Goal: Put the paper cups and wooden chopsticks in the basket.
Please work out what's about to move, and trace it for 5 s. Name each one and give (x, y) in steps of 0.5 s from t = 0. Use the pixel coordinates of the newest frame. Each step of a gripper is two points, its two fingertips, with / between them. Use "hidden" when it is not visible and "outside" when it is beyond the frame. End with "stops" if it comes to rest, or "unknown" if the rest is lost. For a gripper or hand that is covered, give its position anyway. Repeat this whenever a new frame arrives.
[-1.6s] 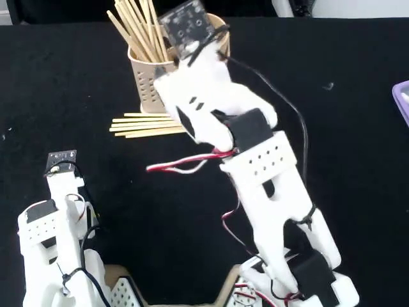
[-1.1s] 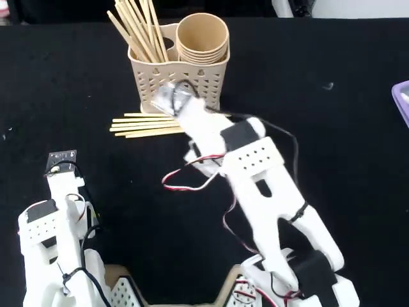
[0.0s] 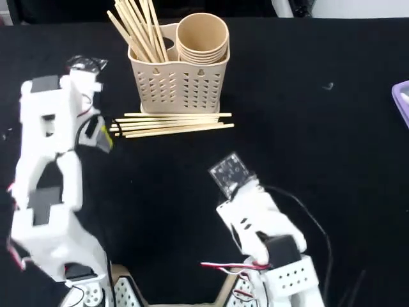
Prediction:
wooden chopstick: (178, 115) (178, 115) (178, 115) (177, 116) (176, 123) (175, 128) (175, 128) (175, 134) (187, 152) stops
wooden chopstick: (166, 119) (166, 119) (166, 119) (165, 120) (165, 128) (165, 134) (166, 134) (166, 143) (180, 157) stops
wooden chopstick: (165, 123) (165, 123) (165, 123) (165, 124) (165, 132) (166, 138) (166, 138) (167, 145) (181, 161) stops
wooden chopstick: (164, 126) (164, 126) (164, 126) (164, 127) (165, 134) (166, 140) (166, 140) (168, 147) (181, 164) stops
wooden chopstick: (169, 129) (169, 129) (169, 129) (170, 130) (171, 136) (171, 141) (171, 141) (173, 148) (187, 163) stops
wooden chopstick: (180, 131) (180, 131) (180, 131) (180, 132) (181, 137) (181, 141) (181, 141) (183, 146) (194, 159) stops
left gripper: (93, 145)/(110, 152) (101, 129)/(117, 135) (108, 113)/(125, 118) (114, 103)/(131, 108) (117, 122)/(133, 127) (118, 131)/(133, 138) (121, 131)/(137, 138) (112, 147)/(137, 154) (146, 162)/(164, 175) (152, 163)/(171, 180) (158, 165)/(178, 185)
right gripper: (221, 201)/(231, 196) (222, 201)/(232, 196) (223, 201)/(234, 196) (224, 201)/(235, 196) (224, 201)/(235, 196) (224, 201)/(235, 196) (224, 201)/(235, 196) (224, 201)/(235, 196) (224, 201)/(235, 196) (234, 199)/(244, 195) (243, 197)/(254, 194)

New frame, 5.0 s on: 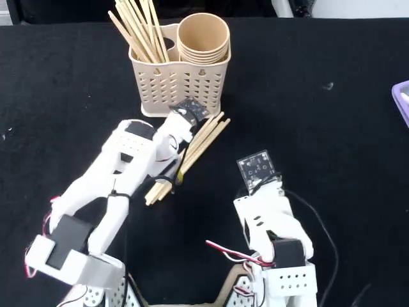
wooden chopstick: (187, 152) (183, 154) (179, 157) stops
wooden chopstick: (180, 157) (177, 162) (174, 166) (172, 167) (171, 166) (171, 166) (157, 158) (151, 156) stops
wooden chopstick: (181, 161) (181, 171) (180, 181) (174, 185) (165, 185) (165, 185) (153, 173) (143, 168) (149, 159) (149, 165) (148, 165)
wooden chopstick: (181, 164) (174, 174) (167, 185) (162, 191) (158, 194) (158, 196) (157, 196) (156, 196) stops
wooden chopstick: (187, 163) (183, 173) (180, 184) (178, 190) stops
wooden chopstick: (194, 159) (193, 163) (193, 167) stops
left gripper: (158, 165)/(178, 185) (154, 176)/(170, 191) (151, 186)/(161, 197) (142, 188)/(151, 199) (129, 184)/(140, 198) (128, 184)/(140, 198) (127, 184)/(134, 194) (113, 181)/(119, 191) (118, 173)/(124, 184) (124, 169)/(136, 188) (131, 165)/(141, 181)

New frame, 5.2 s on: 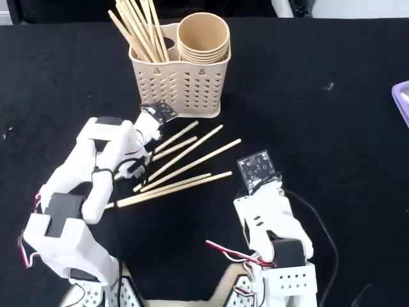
wooden chopstick: (154, 152) (138, 151) (133, 158) (141, 161) (136, 155) (137, 156) (139, 156) (138, 155) (136, 151) (133, 144) (129, 127)
wooden chopstick: (148, 162) (135, 157) (134, 164) (136, 172) (131, 164) (130, 167) (132, 165) (132, 163) (130, 158) (127, 151) (125, 133)
left gripper: (134, 163)/(142, 175) (128, 158)/(134, 167) (123, 167)/(131, 179) (123, 171)/(134, 191) (116, 158)/(127, 176) (110, 156)/(122, 174) (113, 153)/(125, 170) (115, 156)/(126, 176) (119, 155)/(127, 167) (121, 152)/(126, 158) (114, 142)/(119, 147)

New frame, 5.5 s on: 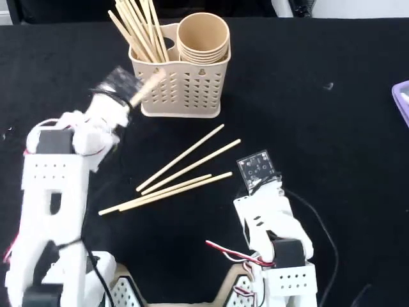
wooden chopstick: (125, 110) (130, 83) (136, 56) (139, 41) (140, 45) (140, 49) stops
wooden chopstick: (123, 114) (128, 86) (133, 58) (136, 43) (137, 47) (138, 51) stops
left gripper: (107, 131)/(112, 136) (116, 87)/(123, 89) (125, 44)/(133, 41) (132, 21)/(142, 17) (136, 29)/(151, 26) (140, 37)/(161, 35) (131, 61)/(153, 64) (123, 131)/(142, 147) (122, 163)/(139, 187) (124, 186)/(138, 217) (125, 188)/(139, 219)

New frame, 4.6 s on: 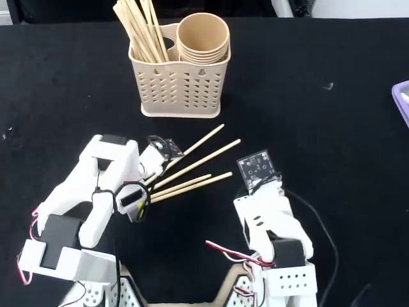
wooden chopstick: (155, 194) (155, 194) (155, 194) (153, 186) (150, 185) (146, 182) (150, 182) (151, 183) (155, 184) (155, 176) (142, 124)
wooden chopstick: (175, 191) (175, 191) (175, 191) (173, 184) (166, 182) (167, 172) (166, 190) (166, 188) (164, 184) (163, 173) (149, 119)
left gripper: (124, 191)/(138, 223) (126, 188)/(140, 219) (127, 187)/(141, 216) (132, 190)/(138, 202) (130, 191)/(135, 201) (128, 187)/(133, 197) (120, 194)/(130, 218) (124, 192)/(133, 209) (129, 193)/(134, 202) (124, 189)/(129, 196) (114, 146)/(119, 151)

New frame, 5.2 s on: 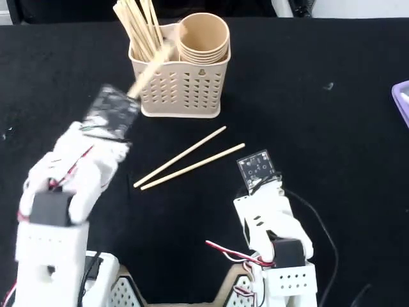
wooden chopstick: (135, 95) (81, 42) (106, 14) (131, 20) (135, 29) (136, 36) (136, 44) (135, 48) stops
wooden chopstick: (140, 88) (80, 38) (104, 11) (128, 20) (133, 31) (134, 40) (135, 50) (135, 54) stops
left gripper: (110, 121)/(116, 125) (84, 55)/(96, 51) (103, 13)/(114, 7) (132, 12)/(143, 6) (135, 22)/(150, 16) (132, 31)/(151, 25) (128, 41)/(153, 35) (123, 39)/(150, 32) (105, 34)/(136, 29) (83, 153)/(106, 155) (84, 198)/(104, 200)
right gripper: (243, 197)/(254, 194) (243, 197)/(254, 194) (243, 197)/(254, 194) (243, 197)/(254, 194) (243, 197)/(254, 194) (243, 197)/(254, 194) (243, 197)/(254, 194) (243, 197)/(254, 194) (243, 197)/(254, 194) (244, 192)/(257, 189) (234, 180)/(255, 166)

